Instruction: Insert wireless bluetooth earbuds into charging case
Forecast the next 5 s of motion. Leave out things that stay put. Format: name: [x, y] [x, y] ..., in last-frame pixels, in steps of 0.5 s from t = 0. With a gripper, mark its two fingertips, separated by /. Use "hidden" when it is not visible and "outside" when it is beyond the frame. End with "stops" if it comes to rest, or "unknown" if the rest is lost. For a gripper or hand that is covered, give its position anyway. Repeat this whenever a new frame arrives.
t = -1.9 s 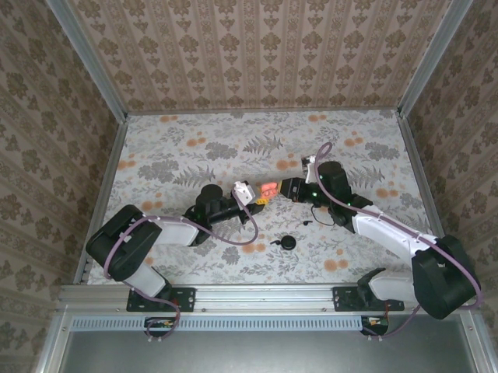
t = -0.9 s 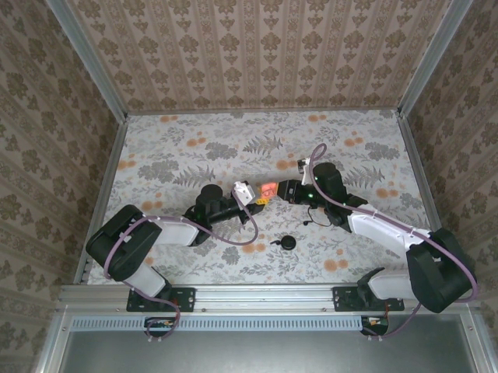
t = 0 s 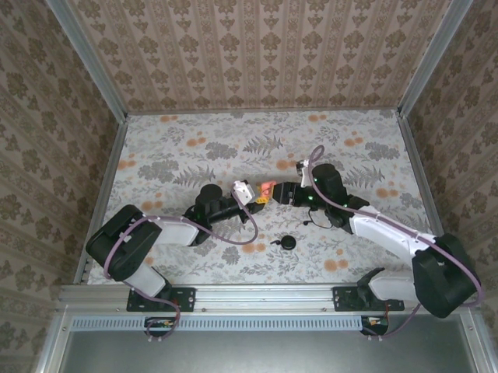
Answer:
robot's right gripper: [272, 189]/[284, 189] [287, 178]/[300, 174] [291, 188]/[300, 174] [294, 194]/[298, 183] [287, 198]/[289, 189] [283, 194]/[285, 187] [282, 192]/[283, 189] [281, 194]/[282, 191] [279, 195]/[280, 192] [277, 195]/[277, 191] [275, 195]/[276, 191]

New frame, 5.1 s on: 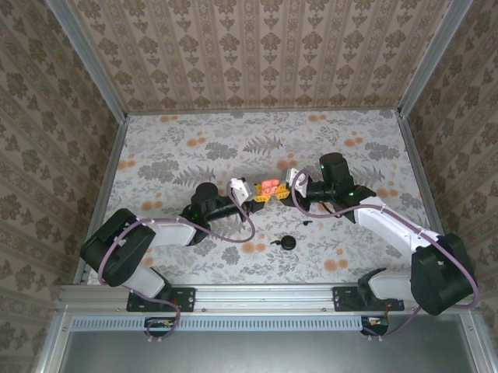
pink charging case: [270, 187] [274, 189] [277, 192] [278, 193] [277, 194] [277, 194] [277, 194] [276, 194] [279, 193] [277, 191] [256, 188]
robot's left gripper: [269, 191]/[271, 196] [273, 194]/[274, 199] [276, 196]/[277, 201] [276, 196]/[277, 201] [275, 195]/[276, 200] [276, 195]/[277, 200] [276, 195]/[277, 200] [276, 196]/[277, 201] [267, 182]/[274, 200] [235, 173]/[251, 185] [199, 173]/[219, 177]
robot's right gripper: [275, 195]/[276, 191] [285, 198]/[289, 181] [283, 200]/[288, 177] [279, 204]/[281, 186] [290, 205]/[292, 188] [281, 198]/[282, 184] [279, 199]/[278, 188] [278, 197]/[278, 191] [285, 195]/[285, 189] [280, 191]/[281, 187] [257, 187]/[258, 184]

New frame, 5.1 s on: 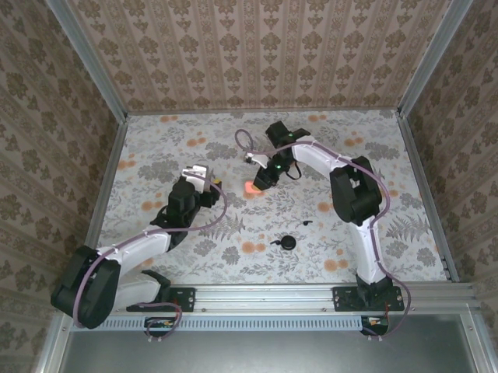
robot's left gripper: [197, 174]/[218, 178] [191, 174]/[212, 177] [188, 178]/[209, 181] [189, 178]/[210, 181] [188, 178]/[209, 181] [186, 177]/[207, 180] [186, 177]/[207, 180] [188, 178]/[208, 181] [207, 180]/[226, 184] [221, 203]/[239, 208] [218, 213]/[236, 216]
robot's right gripper: [254, 187]/[256, 183] [248, 186]/[249, 183] [248, 186]/[250, 182] [249, 187]/[254, 180] [247, 185]/[253, 177] [243, 186]/[249, 177] [240, 189]/[245, 181] [239, 186]/[245, 177] [260, 191]/[274, 184] [285, 230]/[303, 225] [282, 244]/[300, 237]

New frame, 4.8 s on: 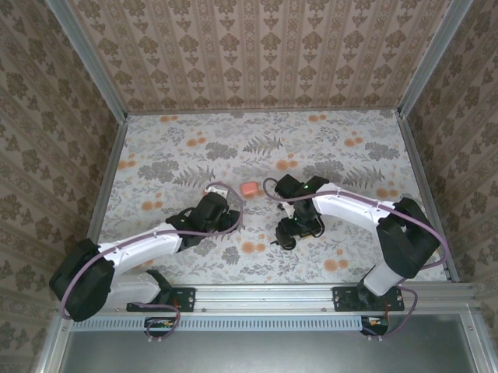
round black charging case: [288, 242] [288, 242] [289, 241] hidden hidden [273, 198] [274, 200] [274, 201] [272, 201] [270, 201] [269, 213]
robot's left gripper: [219, 210]/[237, 213] [213, 215]/[232, 218] [210, 218]/[229, 221] [215, 214]/[233, 219] [239, 208]/[251, 220] [261, 208]/[271, 221] [267, 200]/[277, 212] [271, 201]/[279, 211] [273, 203]/[279, 209] [272, 203]/[276, 206] [267, 213]/[270, 216]
robot's right gripper: [284, 242]/[302, 236] [282, 247]/[299, 239] [285, 245]/[299, 239] [280, 226]/[292, 222] [274, 201]/[283, 201] [268, 200]/[274, 202] [269, 202]/[275, 204] [270, 203]/[274, 205] [269, 203]/[274, 205] [268, 206]/[277, 208] [275, 208]/[285, 203]

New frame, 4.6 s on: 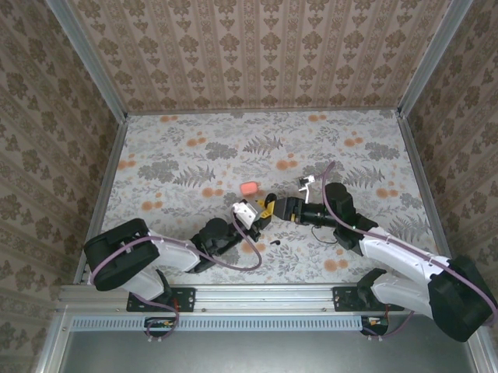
round black charging case: [270, 200] [269, 217] [269, 233] [270, 240] [269, 241] [273, 237] [273, 232] stops
robot's left gripper: [271, 204]/[274, 208] [268, 216]/[270, 219] [266, 236]/[268, 241] [269, 243]/[269, 248] [269, 244]/[269, 249] [267, 232]/[271, 249] [270, 232]/[272, 246] [272, 234]/[274, 241] [270, 232]/[271, 237] [264, 238]/[265, 242] [265, 239]/[266, 243]
robot's right gripper: [269, 206]/[277, 208] [277, 209]/[287, 202] [285, 232]/[287, 211] [280, 244]/[275, 226] [274, 245]/[270, 236] [278, 235]/[277, 230] [277, 233]/[276, 228] [276, 234]/[275, 229] [279, 237]/[277, 221] [274, 243]/[271, 226] [269, 240]/[267, 229]

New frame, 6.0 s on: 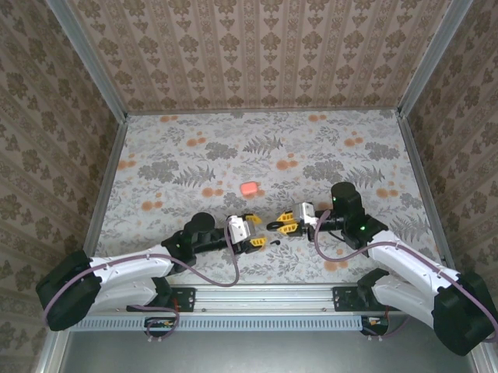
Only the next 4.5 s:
round black charging case: [275, 225] [275, 226] [275, 226] [267, 225] [265, 229] [266, 227] stops
robot's left gripper: [264, 223]/[268, 239] [268, 221]/[271, 236] [273, 226]/[274, 232] [264, 226]/[265, 230] [263, 230]/[264, 234] [261, 223]/[264, 237] [259, 220]/[263, 236] [263, 223]/[265, 235] [265, 228]/[266, 233] [264, 229]/[265, 233]
robot's right gripper: [278, 226]/[278, 222] [277, 228]/[277, 224] [278, 230]/[277, 221] [277, 235]/[277, 218] [269, 235]/[267, 221] [267, 230]/[266, 228] [270, 225]/[270, 223] [269, 228]/[268, 225] [270, 230]/[268, 219] [273, 216]/[273, 202]

